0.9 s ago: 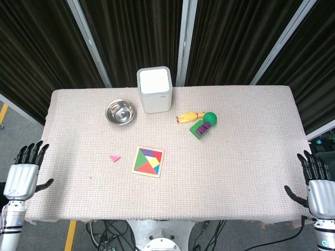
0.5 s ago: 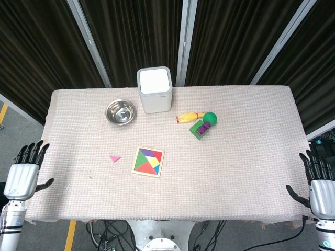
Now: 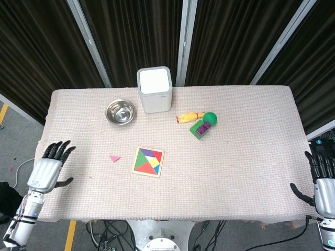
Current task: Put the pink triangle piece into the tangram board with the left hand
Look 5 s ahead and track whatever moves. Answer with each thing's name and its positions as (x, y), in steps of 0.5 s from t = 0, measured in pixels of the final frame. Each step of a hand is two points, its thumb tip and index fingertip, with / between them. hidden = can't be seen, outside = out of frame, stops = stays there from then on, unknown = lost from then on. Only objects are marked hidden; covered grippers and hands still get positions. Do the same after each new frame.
pink triangle piece: (115, 158) (115, 158) (115, 158) (115, 158) (115, 158) (115, 158) (115, 158) (117, 157) (127, 156) (144, 159) (148, 157)
left hand: (73, 178)/(75, 147) (94, 175)/(100, 149) (108, 170)/(114, 150) (111, 167)/(116, 152) (112, 165)/(116, 153) (113, 165)/(116, 155) (115, 163)/(117, 155) (116, 162)/(118, 154) (126, 161)/(129, 154) (143, 164)/(147, 156) (146, 162)/(149, 154)
right hand: (292, 184)/(306, 152) (287, 184)/(300, 153) (286, 185)/(298, 153) (288, 184)/(296, 154) (288, 184)/(296, 154) (288, 184)/(297, 154) (289, 184)/(297, 154) (289, 184)/(298, 154) stops

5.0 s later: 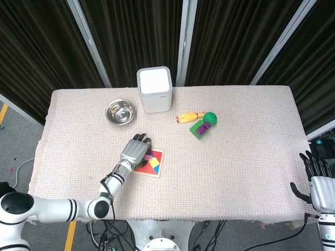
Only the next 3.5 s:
left hand: (146, 162)/(149, 154) (148, 162)/(151, 154) (148, 163)/(151, 154) (147, 162)/(155, 145) (144, 157)/(151, 141) (148, 158)/(155, 142) (148, 156)/(154, 141) (132, 150)/(138, 130)

